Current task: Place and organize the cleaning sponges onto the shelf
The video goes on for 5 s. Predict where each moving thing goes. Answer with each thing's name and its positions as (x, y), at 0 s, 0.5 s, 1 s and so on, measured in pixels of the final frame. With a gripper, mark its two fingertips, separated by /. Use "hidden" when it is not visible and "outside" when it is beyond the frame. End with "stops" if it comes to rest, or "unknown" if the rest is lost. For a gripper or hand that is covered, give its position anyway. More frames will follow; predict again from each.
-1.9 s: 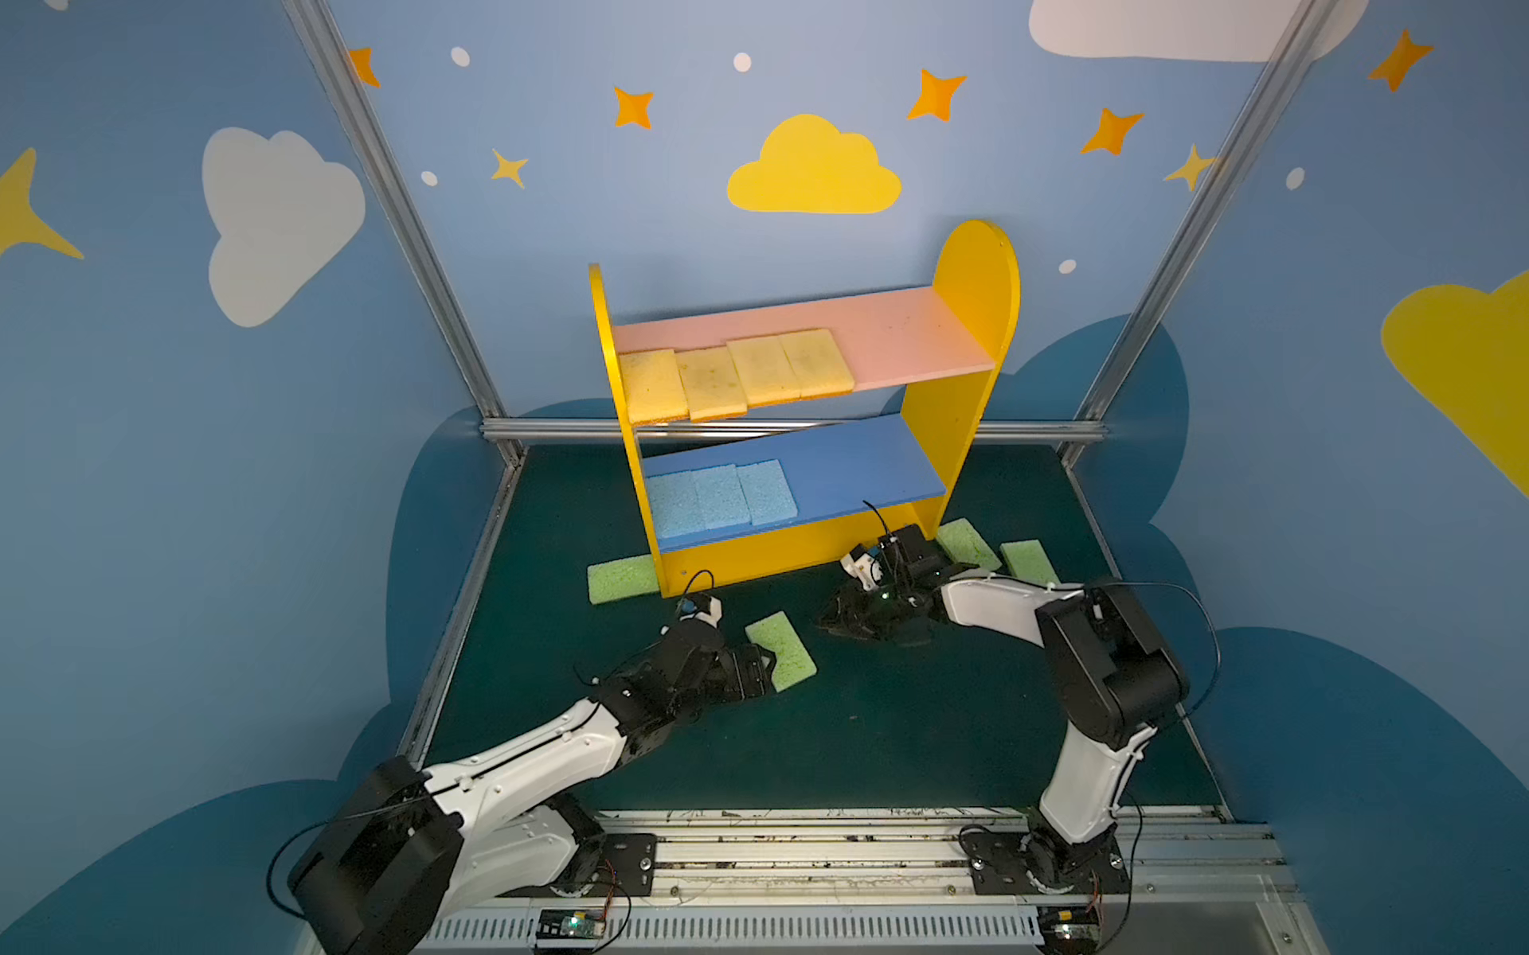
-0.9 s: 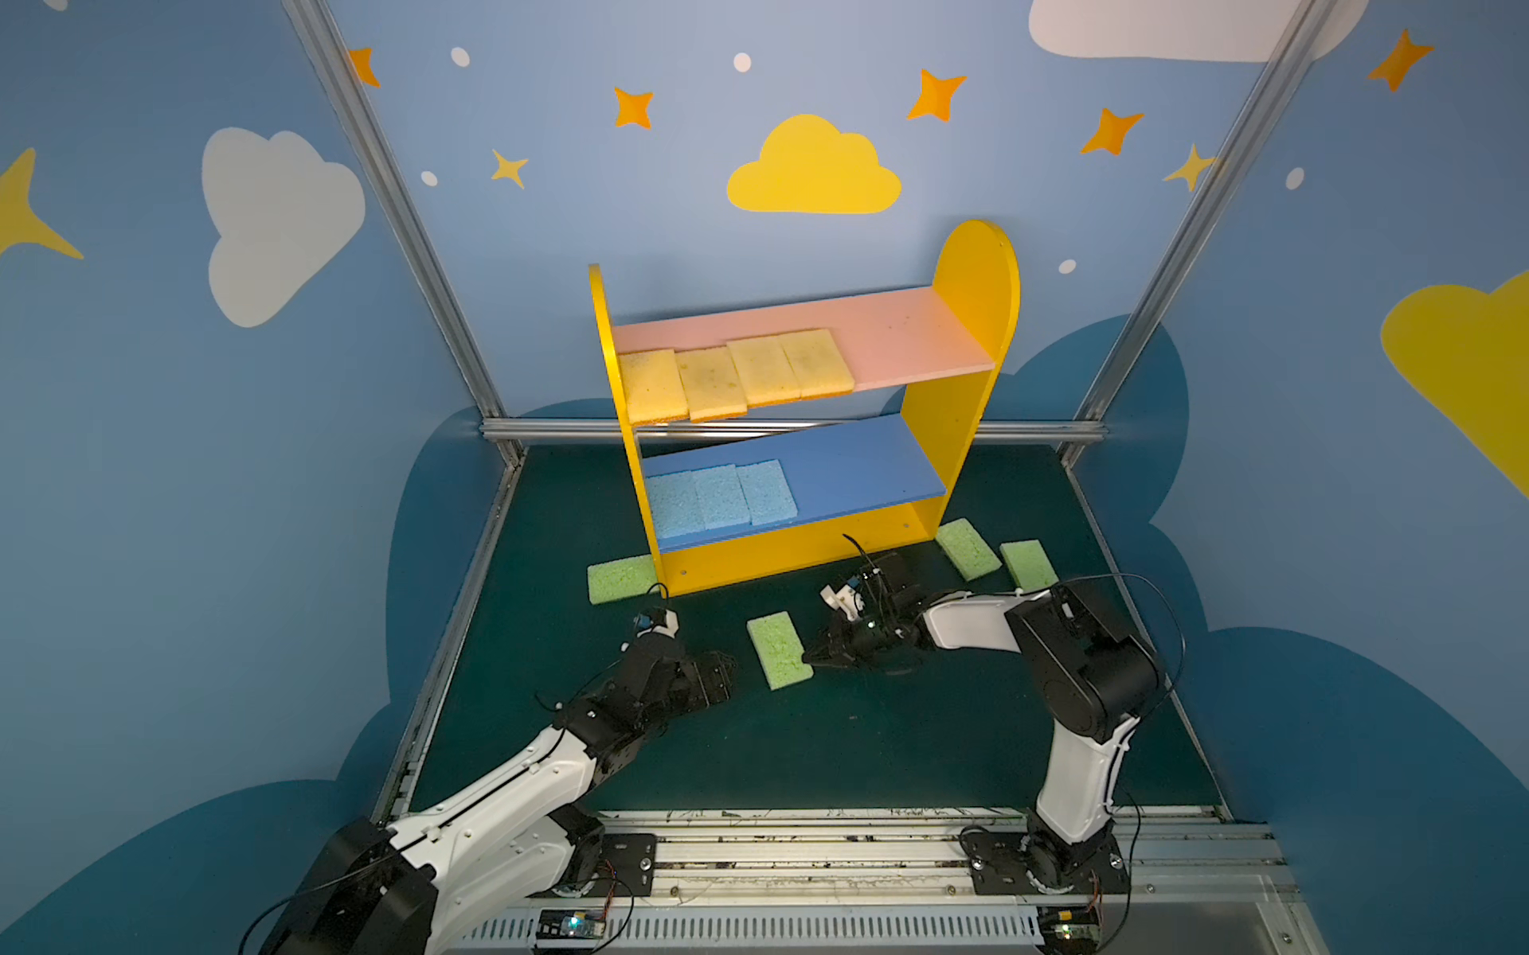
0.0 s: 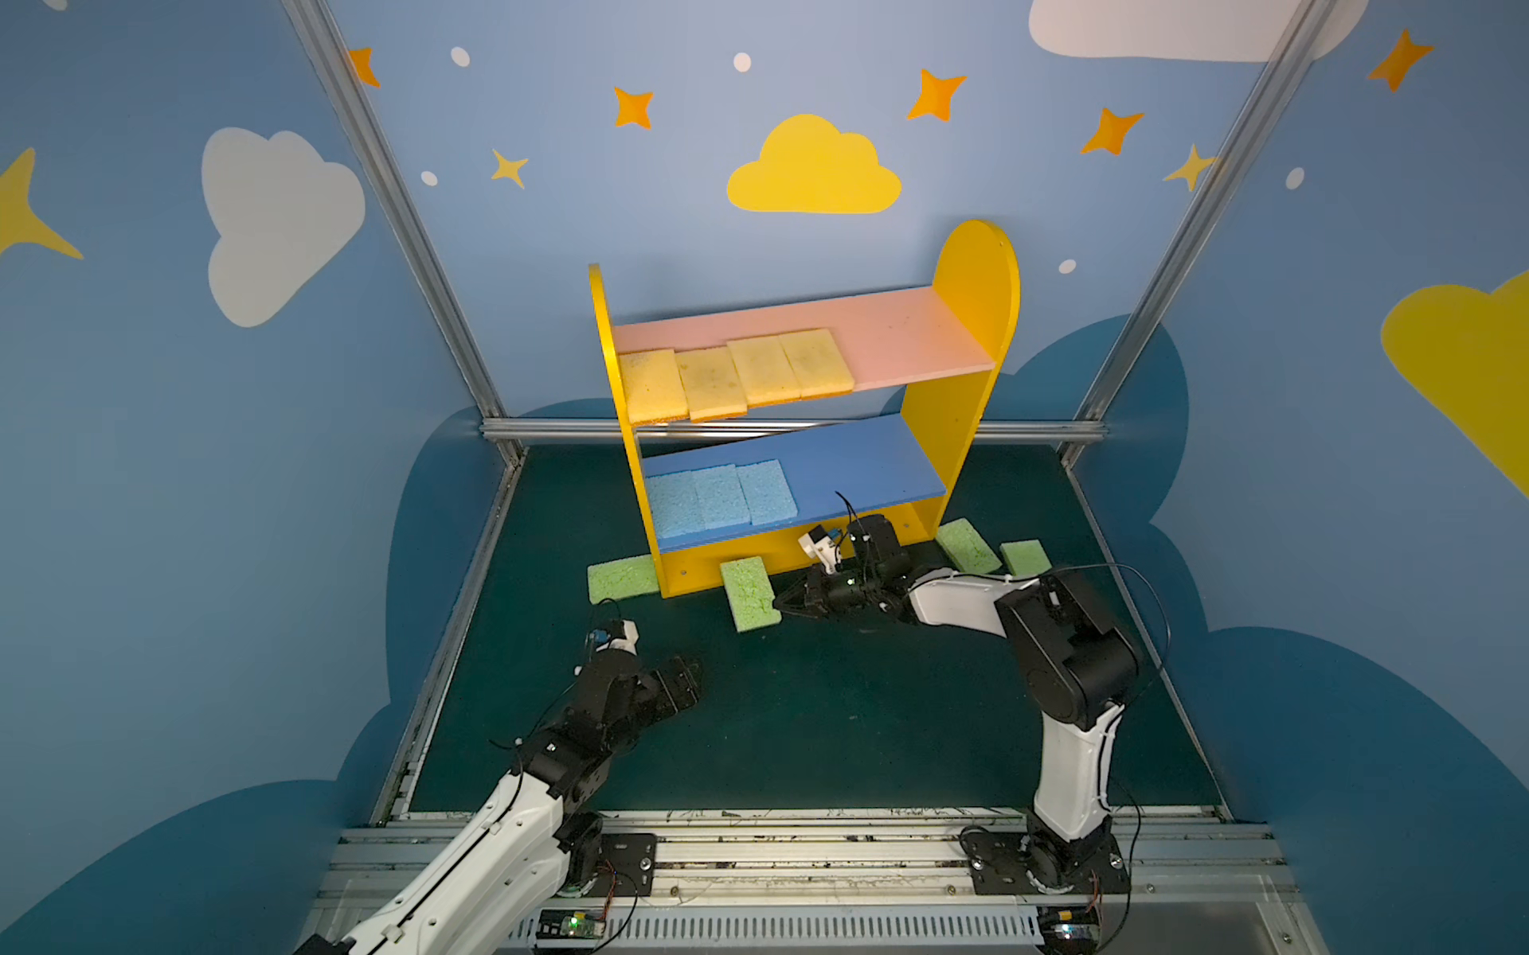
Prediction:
green sponge: (750, 592) (729, 578) (716, 565) (705, 554) (687, 560) stops
robot's left gripper: (653, 684)/(701, 664) (648, 693)/(695, 673) (648, 695)/(695, 675) (647, 696)/(694, 676) (645, 700)/(693, 680) (645, 691)/(693, 671) (654, 685)/(686, 671) (676, 660)/(677, 660) (690, 616)/(691, 615) (695, 606)/(696, 606) (695, 598)/(695, 598)
robot's right gripper: (773, 605)/(773, 605) (751, 588)/(751, 588) (735, 574)/(735, 574) (721, 568)/(721, 568) (705, 572)/(705, 572) (699, 568)/(706, 573) (716, 579)/(726, 587) (758, 608)/(758, 608) (789, 627)/(789, 627) (798, 618)/(798, 618) (800, 617)/(800, 617)

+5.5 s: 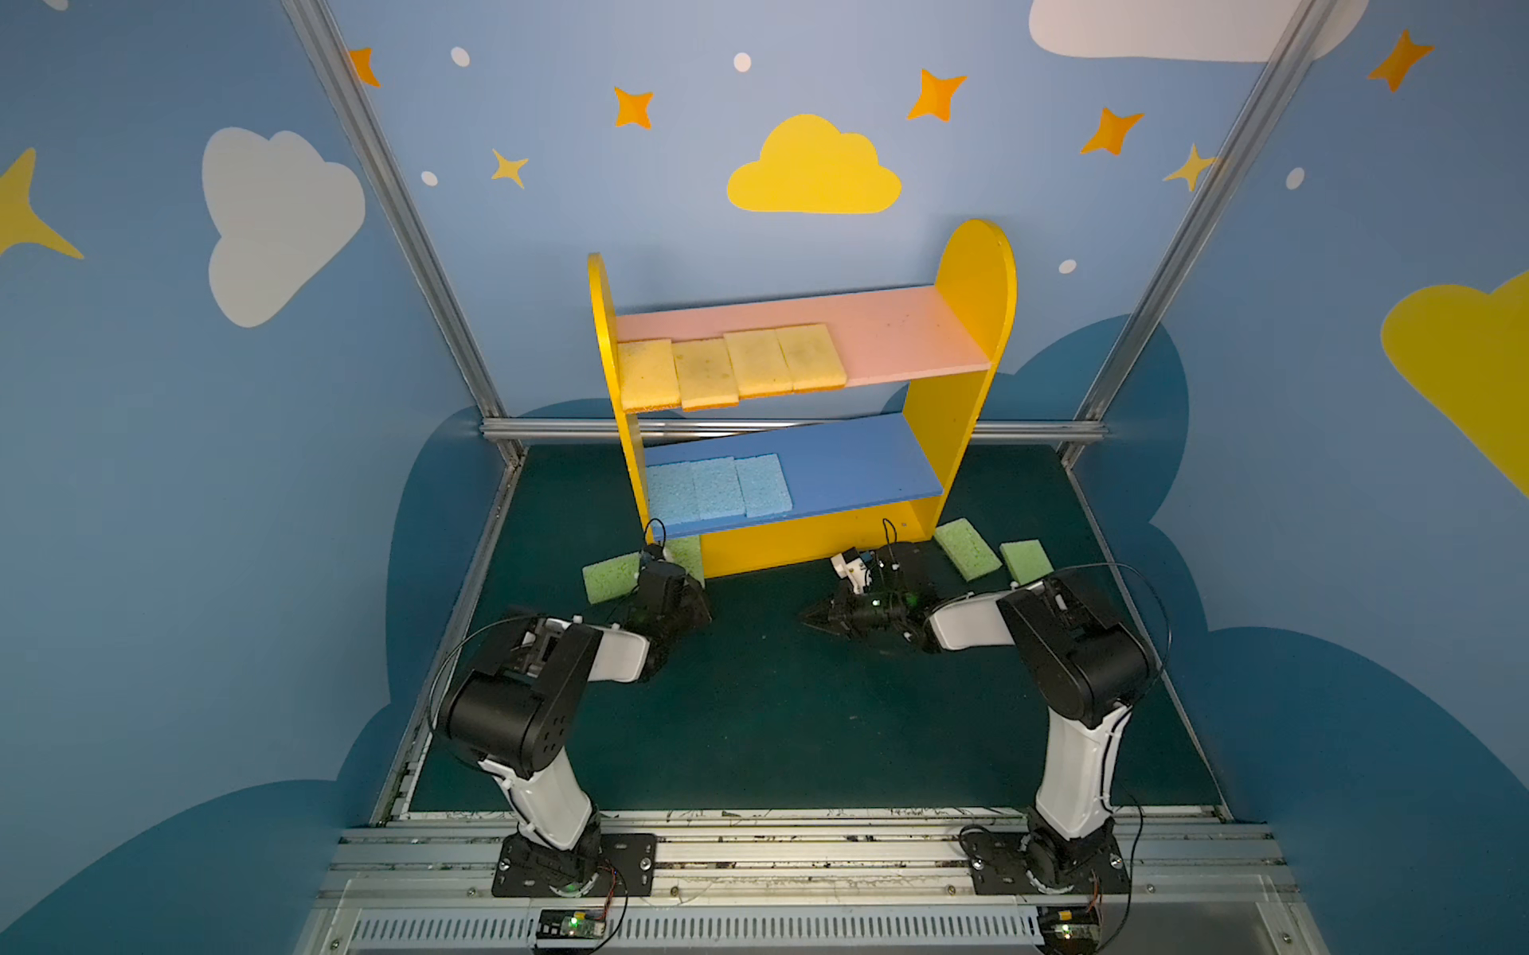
robot's left gripper: (697, 595)/(697, 595) (702, 583)/(703, 583) (701, 580)/(701, 580) (687, 578)/(687, 577) (674, 592)/(674, 591) (670, 585)/(671, 585) (666, 585)/(676, 580) (611, 589)/(645, 566) (578, 597)/(606, 565) (599, 564)/(606, 557) (608, 590)/(615, 584)

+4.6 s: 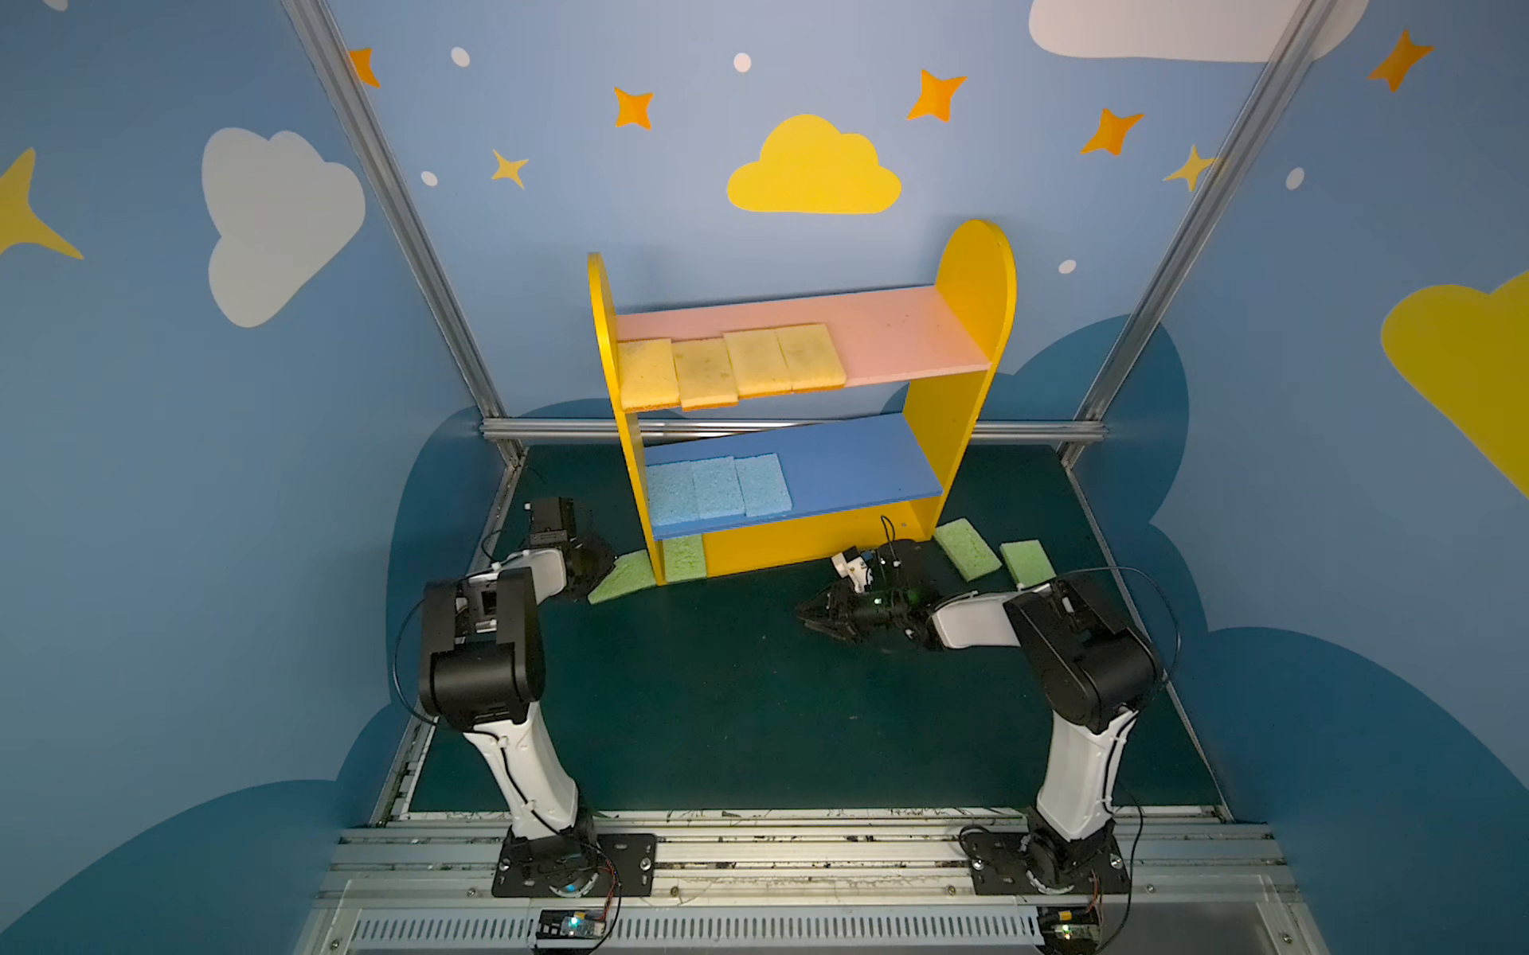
green sponge: (619, 575) (631, 604) (700, 648) (712, 656) (710, 657) (711, 657) (736, 658) (760, 652) (762, 652) (762, 650) (759, 639)
robot's left gripper: (602, 568)/(608, 561) (613, 602)/(620, 596) (681, 650)/(689, 645) (691, 633)/(703, 628) (693, 685)/(699, 683) (708, 712)/(713, 710) (698, 686)/(704, 683) (726, 642)/(731, 639) (685, 666)/(724, 651) (660, 681)/(708, 662) (646, 684)/(695, 663)
robot's right gripper: (797, 612)/(806, 622) (799, 607)/(807, 617) (801, 602)/(810, 611) (797, 594)/(801, 597) (735, 605)/(735, 605) (721, 637)/(721, 637) (753, 660)/(753, 660) (769, 672)/(774, 672) (797, 661)/(813, 667) (780, 668)/(792, 674) (781, 668)/(781, 668)

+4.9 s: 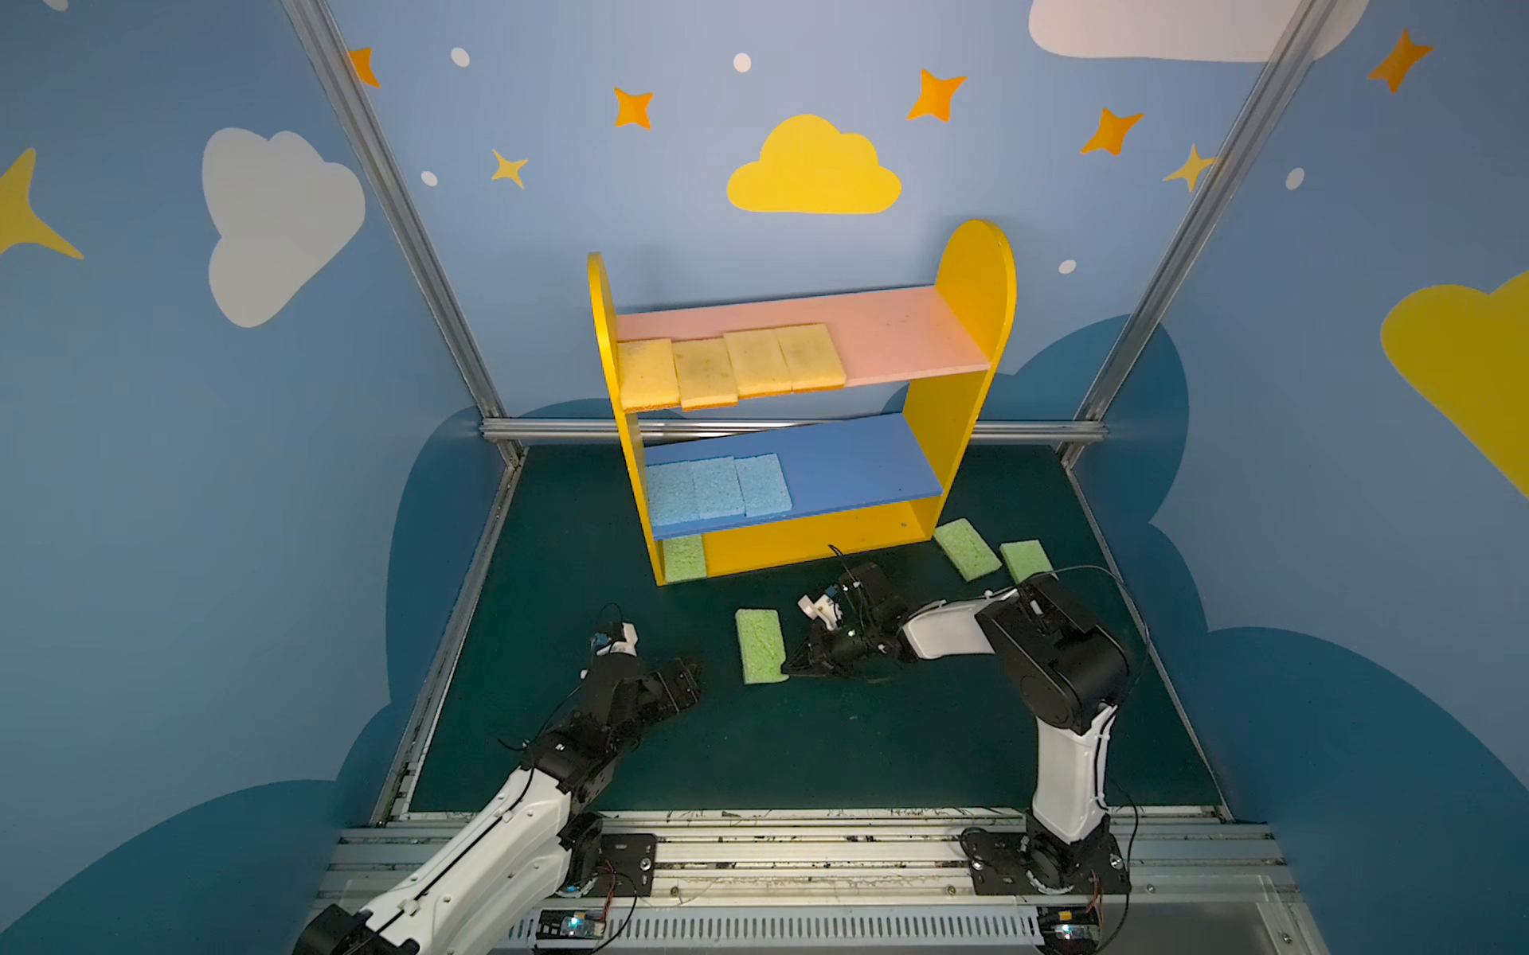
green sponge: (762, 645) (745, 616) (741, 590) (735, 561) (730, 548) stops
robot's left gripper: (649, 684)/(698, 663) (640, 685)/(688, 664) (641, 690)/(690, 668) (641, 683)/(690, 663) (642, 684)/(691, 665) (642, 687)/(691, 667) (644, 684)/(693, 665) (689, 666)/(693, 665) (731, 624)/(732, 623) (738, 598)/(739, 597) (733, 586)/(734, 585)
robot's right gripper: (783, 671)/(783, 671) (770, 638)/(770, 638) (761, 613)/(761, 613) (755, 584)/(755, 584) (750, 568)/(750, 568) (747, 562)/(748, 563) (742, 559)/(752, 566) (761, 588)/(771, 596) (805, 603)/(815, 611) (841, 606)/(851, 615) (840, 601)/(849, 611)

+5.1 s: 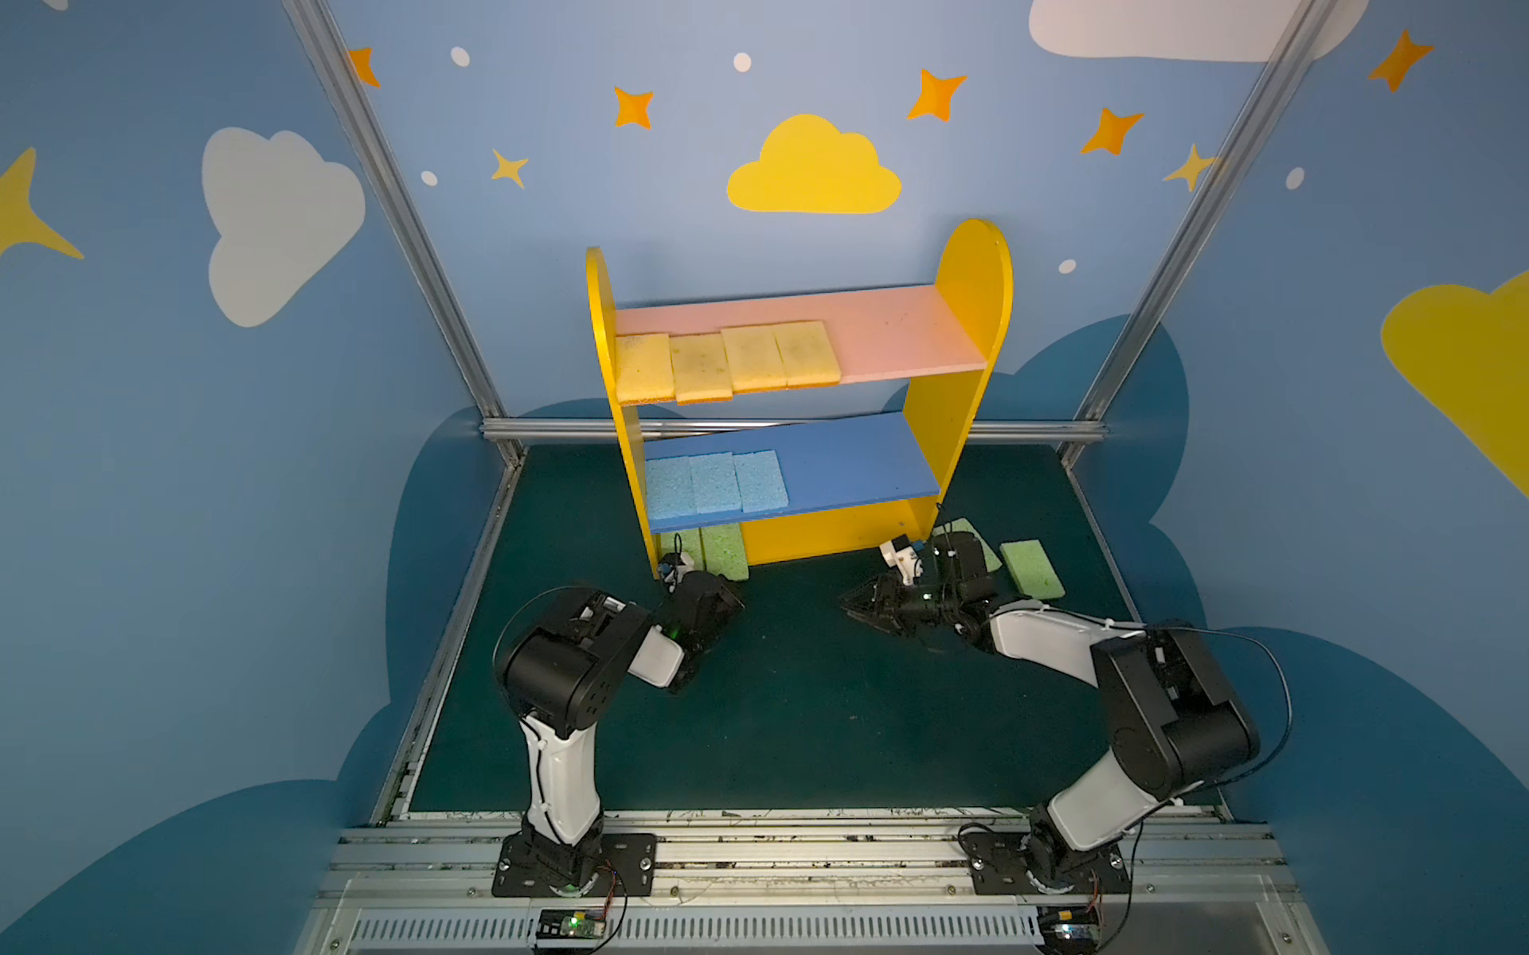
green sponge: (968, 549) (968, 549) (968, 549) (968, 549) (968, 549) (968, 549) (965, 552) (934, 571) (855, 609) (786, 642) (788, 642)
robot's left gripper: (732, 584)/(733, 583) (727, 574)/(728, 573) (724, 570)/(725, 569) (732, 580)/(748, 565) (727, 620)/(768, 604) (687, 684)/(736, 674) (657, 700)/(708, 686) (656, 694)/(707, 678) (673, 687)/(722, 672) (716, 676)/(717, 676) (751, 661)/(752, 660)
robot's right gripper: (840, 601)/(849, 611) (839, 603)/(848, 613) (841, 604)/(850, 614) (842, 608)/(853, 620) (881, 592)/(883, 595) (951, 539)/(951, 539) (954, 556)/(954, 556) (932, 580)/(932, 580) (818, 643)/(818, 643) (796, 611)/(797, 611) (828, 611)/(828, 611)

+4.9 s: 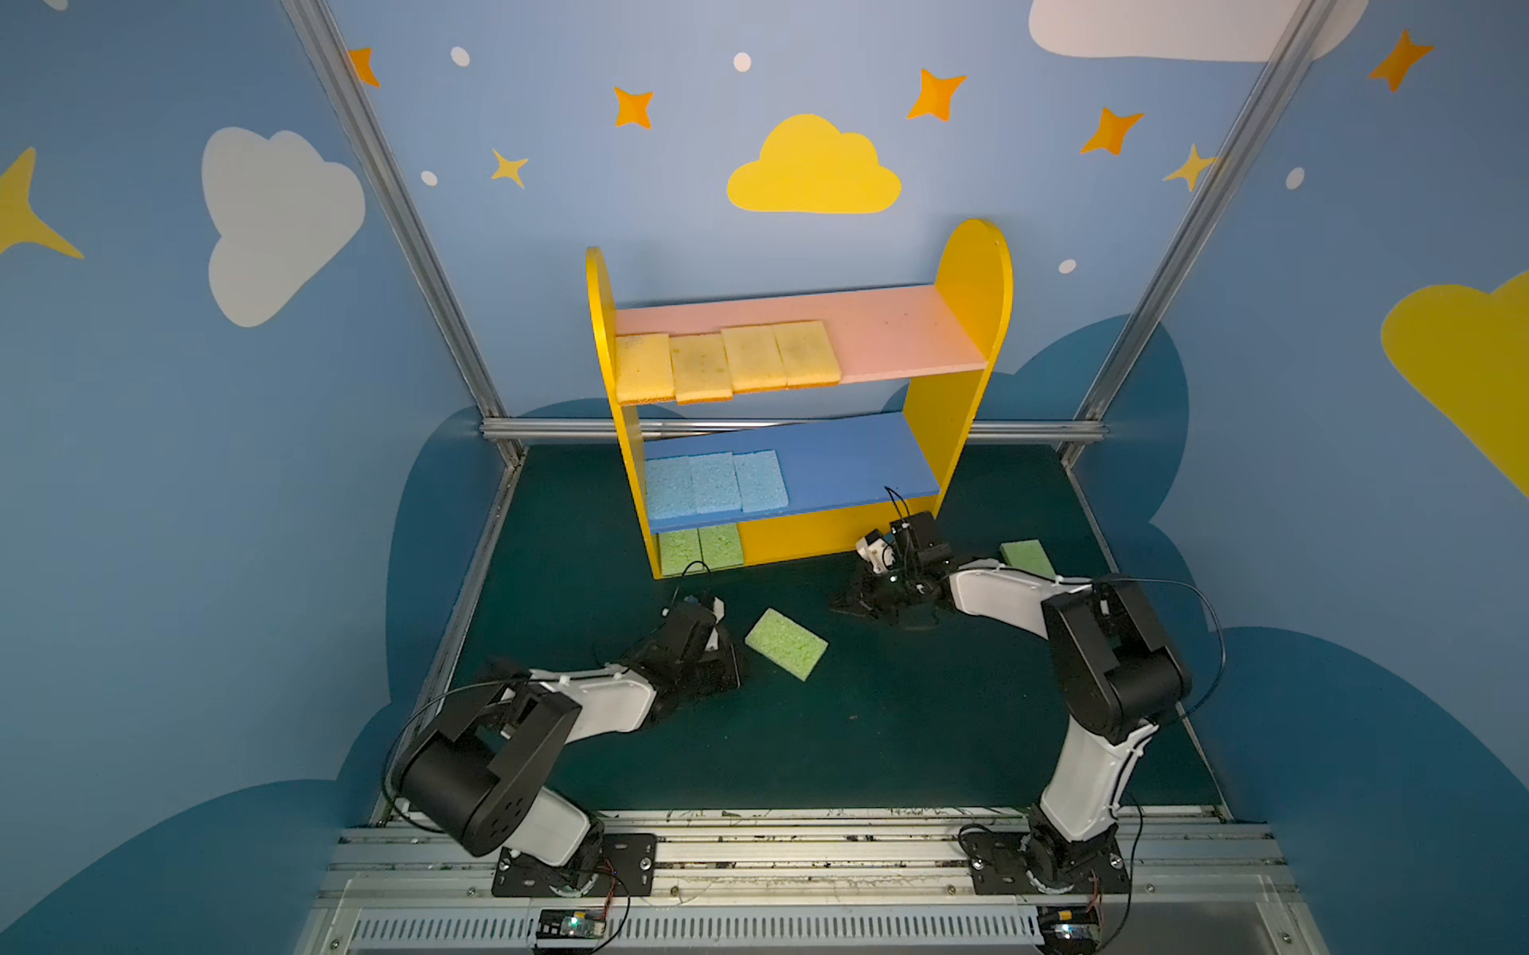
green sponge: (786, 642) (798, 640) (800, 640) (795, 636) (791, 624) (790, 605) (791, 568) (782, 547) (775, 534) (766, 525) (761, 525)
robot's left gripper: (747, 664)/(748, 664) (768, 637)/(769, 637) (743, 638)/(769, 633) (713, 657)/(759, 649) (688, 666)/(739, 656) (670, 666)/(721, 653) (659, 670)/(711, 657) stops
robot's right gripper: (829, 606)/(829, 606) (824, 634)/(824, 634) (836, 635)/(849, 646) (818, 655)/(829, 664) (818, 649)/(818, 649) (821, 633)/(821, 633) (817, 586)/(817, 586) (808, 566)/(808, 566) (797, 558)/(797, 558) (789, 549)/(789, 549) (784, 548)/(784, 548)

